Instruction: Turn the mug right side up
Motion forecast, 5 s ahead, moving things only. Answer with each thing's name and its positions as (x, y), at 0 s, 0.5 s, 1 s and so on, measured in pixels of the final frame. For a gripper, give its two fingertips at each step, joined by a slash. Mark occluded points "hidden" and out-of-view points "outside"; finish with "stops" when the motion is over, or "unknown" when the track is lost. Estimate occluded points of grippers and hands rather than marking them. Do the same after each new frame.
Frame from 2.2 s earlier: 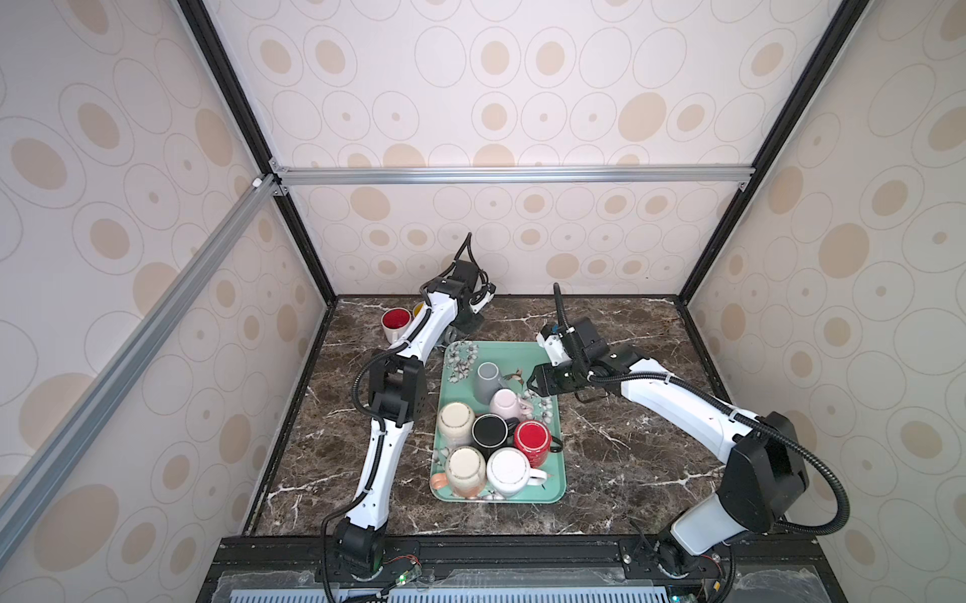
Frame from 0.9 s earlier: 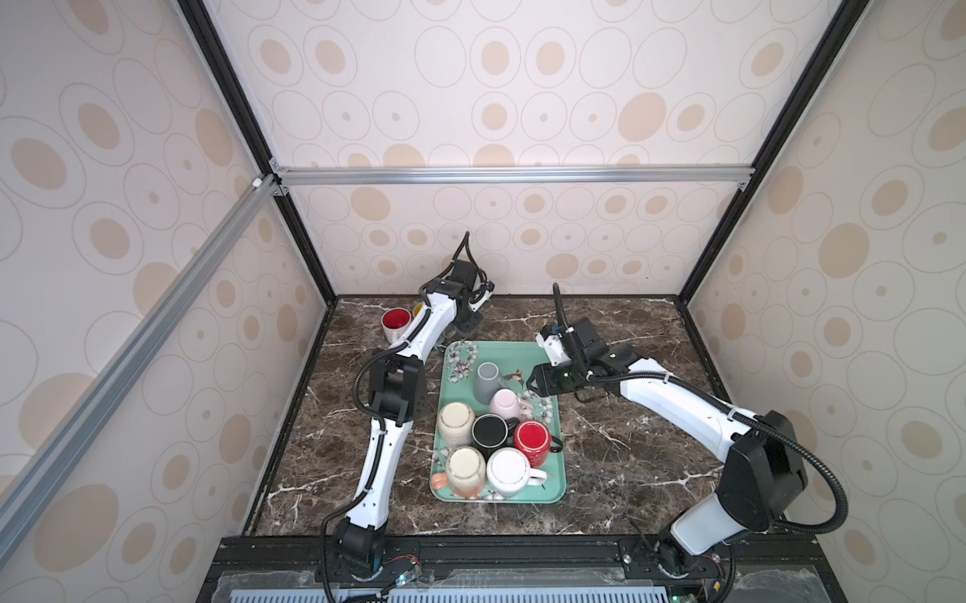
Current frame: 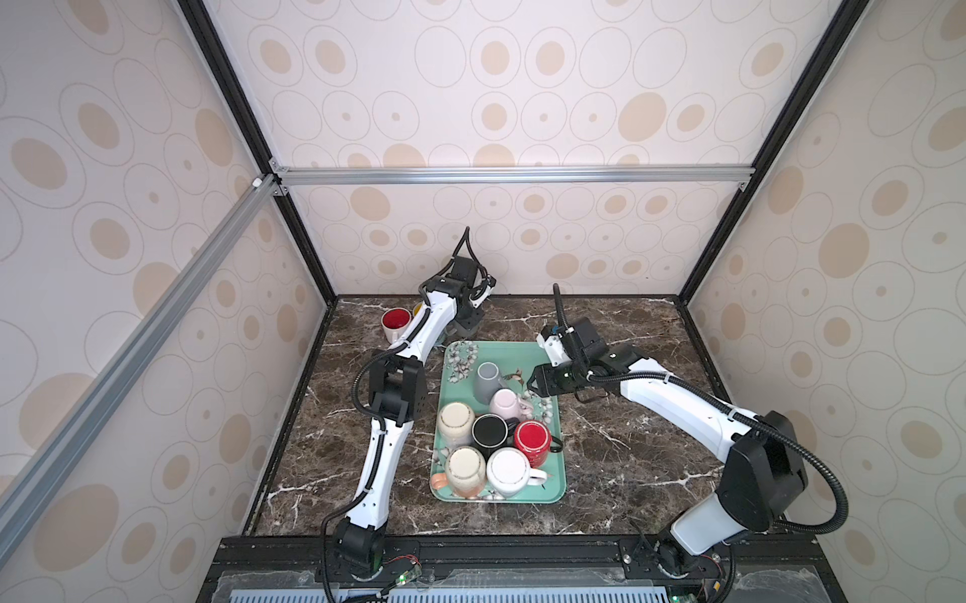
red mug with black handle: (533, 443) (533, 443) (533, 443) (532, 443) (527, 439) (521, 433) (519, 431) (533, 424) (529, 414) (525, 411) (524, 401)
robot's left gripper: (465, 314)/(477, 323) (464, 305)/(479, 316) (465, 288)/(483, 300) (462, 347)/(482, 360) (455, 406)/(475, 415) (459, 402)/(478, 410) (461, 401)/(481, 408) (466, 393)/(485, 399) stops
robot's right gripper: (528, 385)/(542, 384) (539, 387)/(554, 384) (559, 417)/(574, 410) (553, 451)/(565, 438) (544, 451)/(555, 436) (531, 450)/(541, 437) (535, 442)/(539, 438) (548, 437)/(552, 435) (540, 430)/(549, 424) (539, 427)/(543, 425) (540, 416)/(543, 414)

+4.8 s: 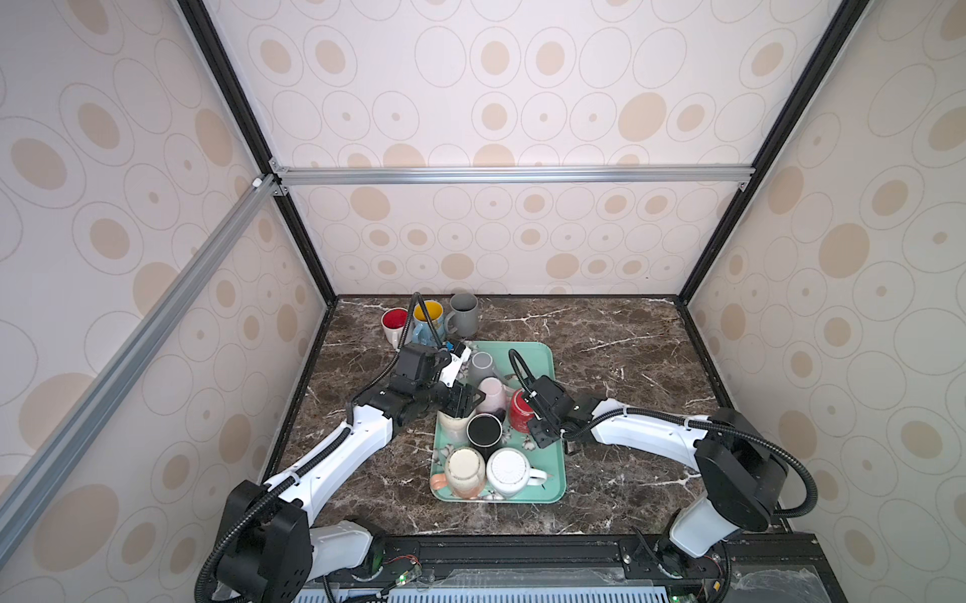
red mug with black handle: (524, 410) (524, 387) (519, 366) (510, 353) (500, 345) (490, 347) (489, 348) (509, 348) (542, 355) (579, 372) (582, 380)
robot's left gripper: (467, 390)/(486, 396) (467, 375)/(487, 383) (460, 356)/(484, 365) (472, 366)/(487, 371) (484, 359)/(490, 366) (485, 358)/(486, 360) (489, 357)/(490, 357) (506, 337)/(507, 337) (552, 355)/(553, 355) (594, 375)/(595, 376) (594, 392)/(595, 393)
robot's right gripper: (540, 425)/(543, 423) (539, 406)/(543, 404) (527, 384)/(531, 382) (522, 371)/(525, 371) (503, 370)/(505, 370) (493, 373)/(495, 373) (495, 374)/(502, 374) (543, 366)/(552, 369) (587, 379)/(601, 381) (627, 393)/(643, 396) (647, 396)/(664, 399)

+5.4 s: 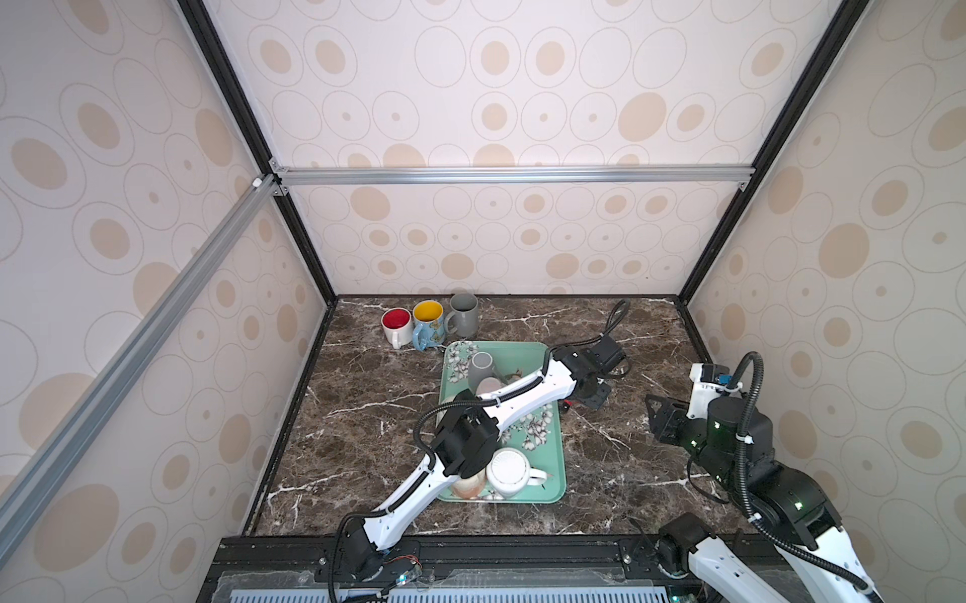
wide white mug: (510, 472) (510, 472) (510, 472) (510, 472) (510, 472) (510, 472) (510, 472) (510, 471) (516, 460) (527, 448) (527, 443)
robot's left gripper: (589, 395)/(590, 396) (589, 387)/(597, 392) (591, 380)/(603, 386) (582, 347)/(596, 354) (496, 360)/(512, 364) (445, 377)/(466, 380) (446, 382)/(468, 385) (450, 386)/(472, 388) (451, 386)/(473, 388) stops
robot's right gripper: (647, 396)/(665, 399) (641, 396)/(659, 400) (635, 396)/(652, 400) (599, 405)/(613, 405) (542, 458)/(554, 447) (537, 486)/(549, 468) (535, 488)/(545, 469) (531, 485)/(538, 471) (538, 480)/(542, 475) (546, 465)/(550, 460) (543, 462)/(548, 457)

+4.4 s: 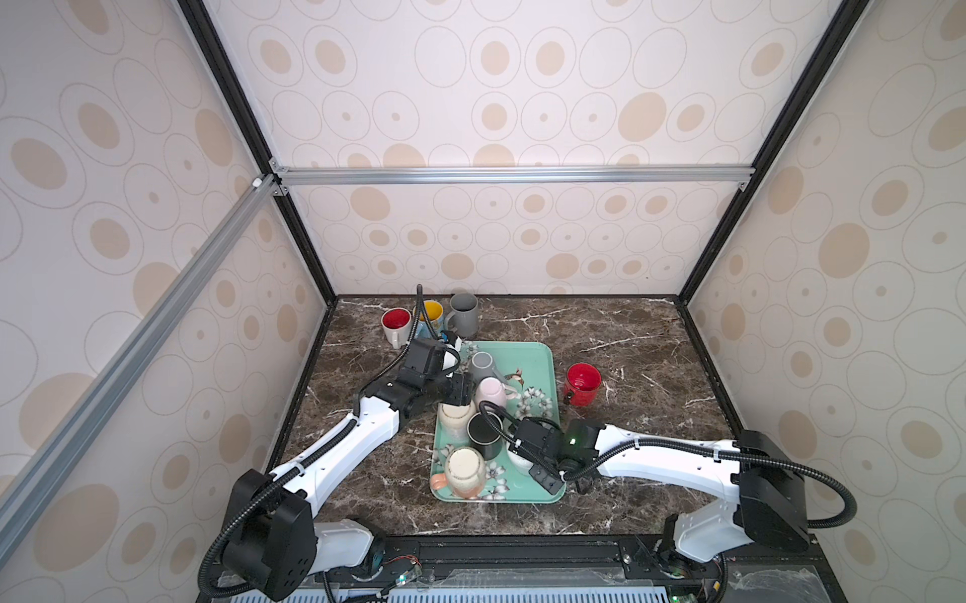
wide white mug: (527, 449) (528, 443) (524, 440) (527, 433) (531, 425) (530, 410) (523, 381) (514, 355) (505, 346) (498, 343) (487, 345)
robot's left gripper: (454, 382)/(478, 384) (454, 380)/(478, 382) (454, 380)/(478, 382) (454, 379)/(478, 381) (455, 373)/(480, 376) (449, 367)/(476, 370) (441, 359)/(472, 364) (469, 355)/(488, 365) (480, 361)/(491, 365) (487, 356)/(491, 358) (488, 350)/(488, 351)
robot's right gripper: (547, 468)/(551, 463) (544, 462)/(548, 458) (538, 463)/(548, 455) (539, 459)/(544, 455) (544, 451)/(549, 448) (545, 435)/(551, 432) (527, 399)/(533, 396) (522, 384)/(526, 384) (509, 368)/(512, 369) (504, 369)/(506, 369) (493, 371)/(494, 372)

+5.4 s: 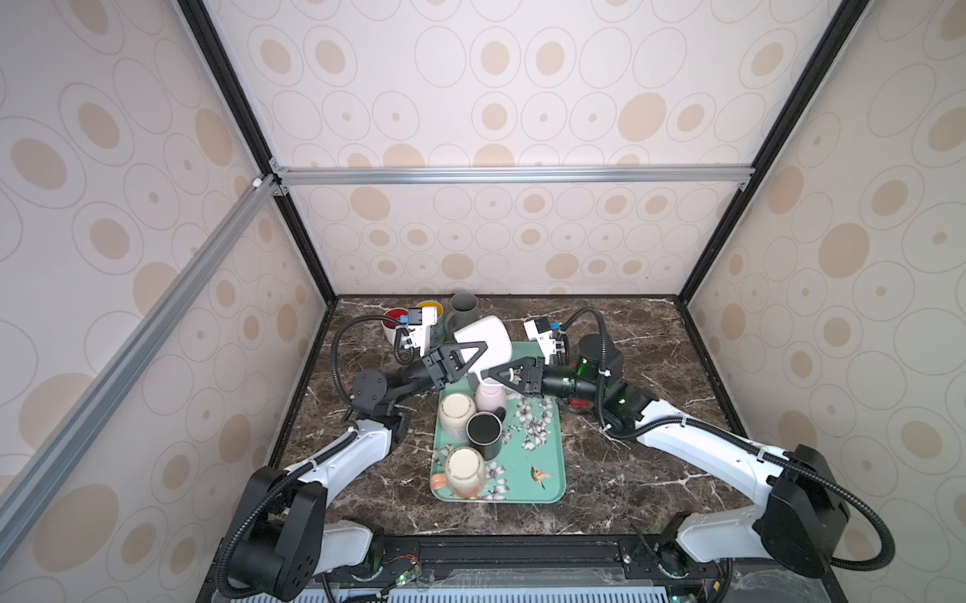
wide white mug: (483, 344) (485, 344) (486, 348) (505, 360) (555, 380) (601, 403) (614, 412) (600, 416) (592, 418) stops
robot's left gripper: (490, 348)/(489, 349) (492, 347)/(491, 347) (494, 348)/(495, 348) (512, 361)/(514, 361) (573, 387)/(575, 388) (620, 417)/(622, 418) (626, 423)/(628, 425) (607, 428)/(609, 430) (600, 433)/(602, 436) (597, 424)/(604, 433) (603, 407)/(615, 420)
robot's right gripper: (491, 372)/(492, 373) (491, 371)/(496, 373) (506, 372)/(515, 373) (562, 366)/(575, 368) (618, 369)/(632, 376) (660, 379)/(676, 386) (688, 386)/(706, 394) (693, 389)/(712, 396) (691, 388)/(711, 396) (685, 386)/(704, 393) (676, 384)/(694, 390)

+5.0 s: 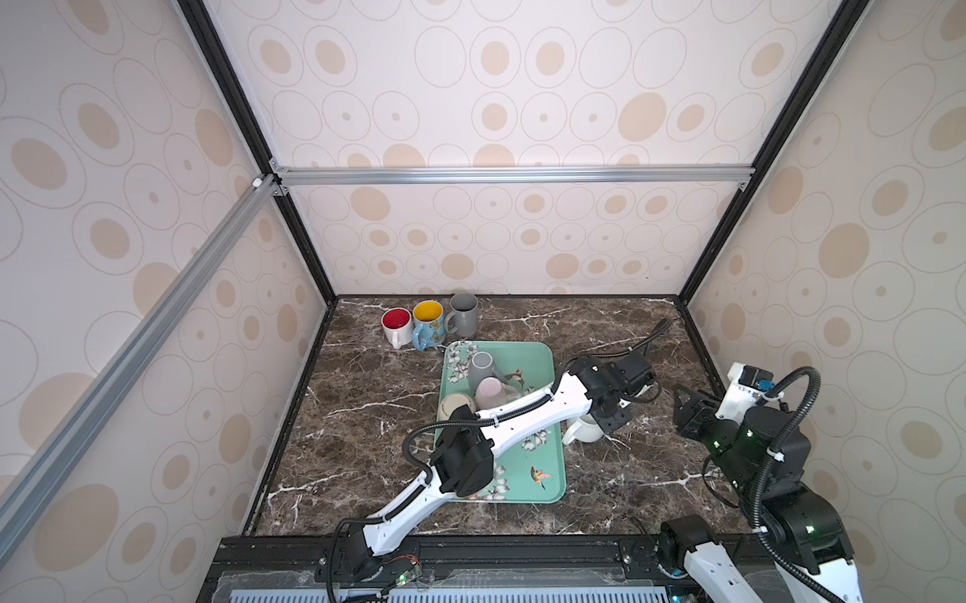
robot's left gripper: (603, 407)/(615, 420) (568, 385)/(582, 399) (478, 381)/(497, 390) (443, 409)/(465, 416) (453, 417)/(472, 417) (449, 418)/(468, 417) (448, 417)/(467, 415) (446, 416)/(465, 414) (446, 414)/(464, 412) (450, 418)/(468, 416) (452, 420)/(470, 418)
robot's right gripper: (676, 384)/(694, 390) (642, 379)/(656, 382) (578, 391)/(590, 388) (500, 410)/(509, 395) (507, 417)/(509, 397) (505, 429)/(501, 409) (506, 429)/(499, 410) (502, 429)/(495, 410) (501, 430)/(496, 412) (508, 458)/(505, 441) (506, 439)/(505, 420)

